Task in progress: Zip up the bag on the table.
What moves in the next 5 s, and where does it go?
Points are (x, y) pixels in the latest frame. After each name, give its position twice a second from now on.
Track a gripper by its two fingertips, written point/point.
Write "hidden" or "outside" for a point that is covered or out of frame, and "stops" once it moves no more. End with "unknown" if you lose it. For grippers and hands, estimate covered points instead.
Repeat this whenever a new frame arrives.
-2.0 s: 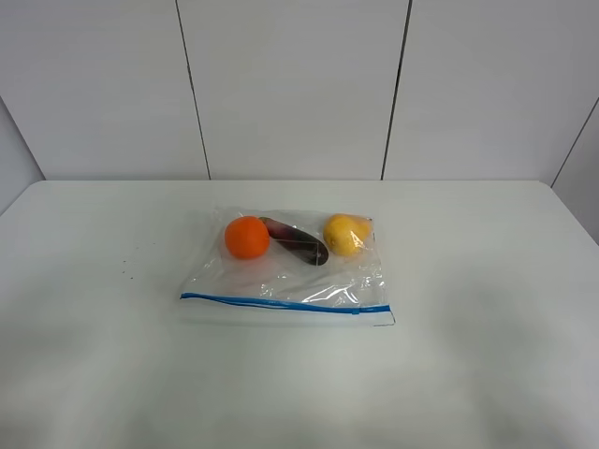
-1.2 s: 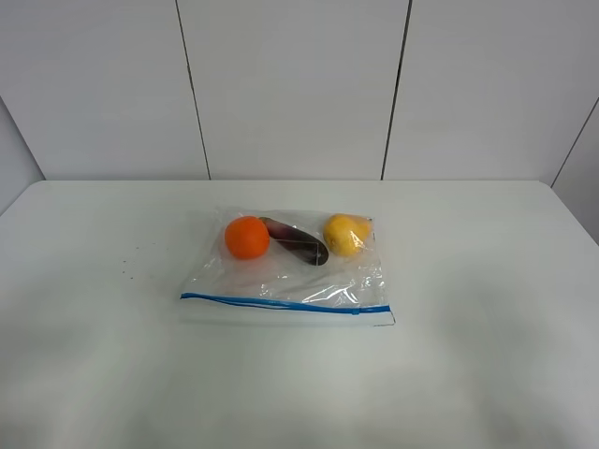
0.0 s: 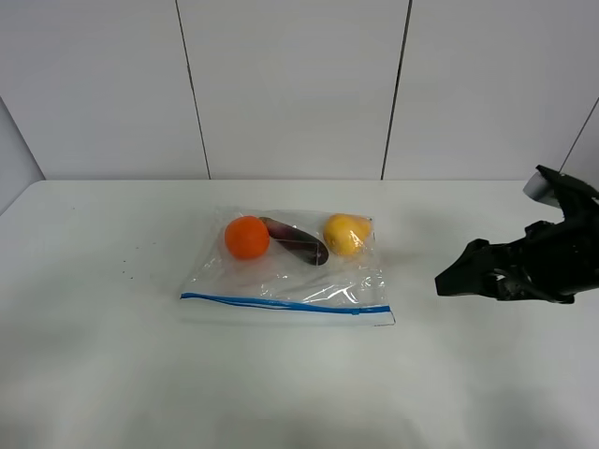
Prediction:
right gripper: (436, 286)/(498, 291) (429, 277)/(472, 290) (422, 268)/(445, 289) (409, 264)/(422, 290) (388, 267)/(404, 292) (360, 267)/(383, 289) (346, 269)/(368, 292) (347, 273)/(367, 295) (344, 276)/(361, 295) (348, 282)/(359, 293) (351, 283)/(358, 291)

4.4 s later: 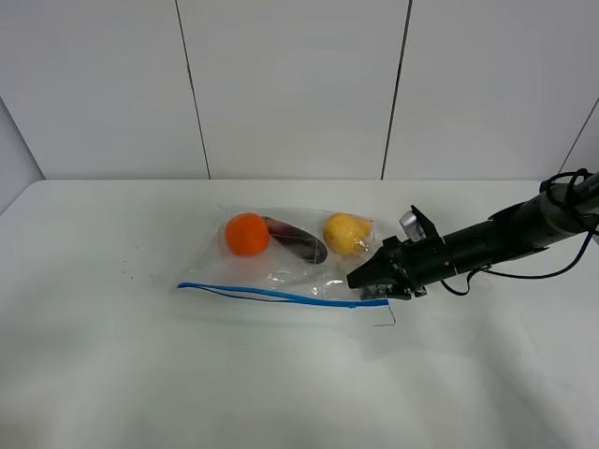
clear zip bag with blue seal: (287, 259) (287, 258) (287, 257) (287, 252) (287, 247) (288, 243) (289, 239) (290, 239) (291, 240) (291, 238) (290, 234)
orange: (247, 234) (247, 233) (247, 233) (247, 233) (252, 233) (257, 232) (263, 232) (263, 235) (262, 237) (263, 235) (263, 231)
yellow pear: (346, 233) (346, 233) (346, 233) (346, 236) (350, 241) (355, 247) (359, 254) stops
left gripper: outside outside outside outside outside outside outside outside (157, 88)/(226, 227) (214, 127)/(263, 238) (290, 178)/(311, 252)
right gripper: (348, 282)/(359, 294) (351, 283)/(358, 292) (353, 285)/(357, 290) (351, 277)/(354, 281) (351, 269)/(354, 272) (352, 261)/(355, 264) (353, 253)/(356, 256) (354, 254)/(356, 258) (355, 255)/(356, 259) (353, 250)/(355, 254) (351, 244)/(353, 248)

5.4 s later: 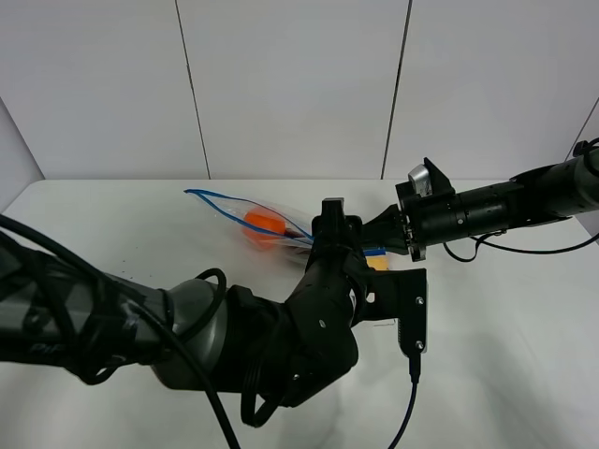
left gripper: (350, 219)/(350, 264) (348, 231)/(348, 258) (346, 242)/(346, 252) (347, 245)/(347, 252) (347, 246)/(347, 252) (346, 246)/(346, 251) (346, 245)/(346, 251) (339, 243)/(339, 249) (319, 236)/(319, 242) (298, 229)/(298, 234) (271, 225)/(271, 230)

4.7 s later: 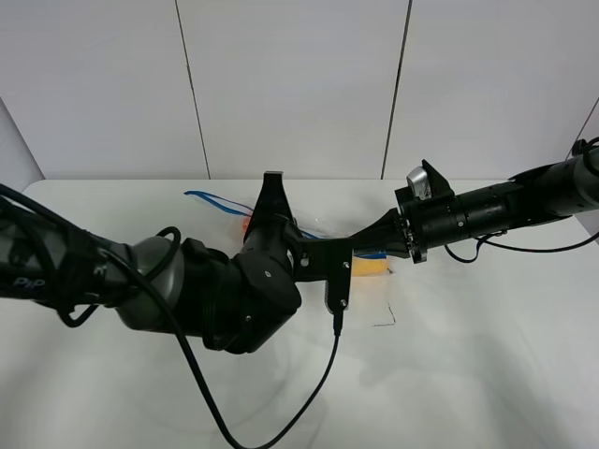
left gripper: (289, 225)/(289, 231) (256, 224)/(256, 229) (224, 222)/(224, 228) (195, 217)/(197, 229) (185, 200)/(193, 243) (175, 185)/(190, 255) (170, 179)/(191, 255) (162, 167)/(193, 240) (70, 175)/(116, 249) (11, 212)/(56, 257) (0, 235)/(26, 261)

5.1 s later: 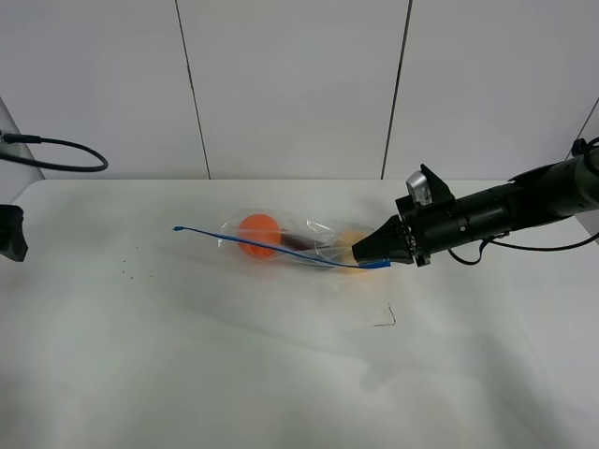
clear zip bag with blue seal: (288, 241) (288, 242) (288, 242) (288, 242) (288, 243) (288, 243) (288, 243) (288, 243) (288, 244) (288, 249) (287, 272)
orange: (259, 236) (259, 236) (259, 237) (259, 237) (259, 237) (259, 238) (259, 238) (259, 238) (260, 239) (260, 240) (256, 247)
yellow pear: (357, 252) (357, 253) (357, 254) (357, 254) (357, 254) (357, 254) (357, 254) (357, 254) (357, 254) (357, 257) (358, 264)
right gripper: (353, 252)/(355, 255) (353, 252)/(355, 256) (353, 253)/(355, 256) (353, 253)/(355, 256) (353, 253)/(355, 257) (353, 254)/(355, 257) (353, 254)/(355, 257) (353, 254)/(355, 257) (350, 250)/(358, 261) (346, 249)/(365, 270) (368, 261)/(401, 275)

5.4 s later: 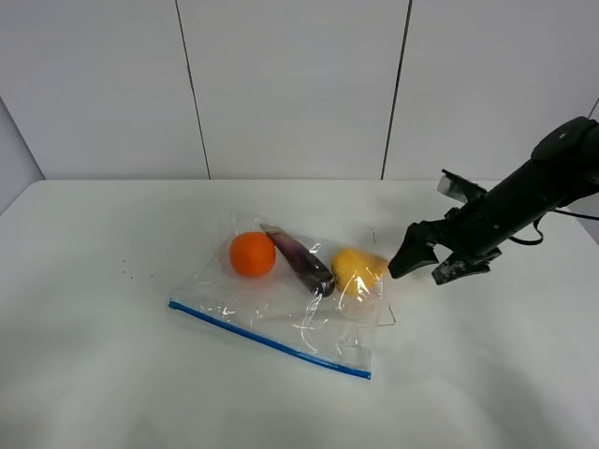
right gripper: (390, 272)/(434, 278) (489, 257)/(560, 249) (532, 238)/(596, 233) (573, 253)/(597, 257) outside outside outside outside outside outside outside

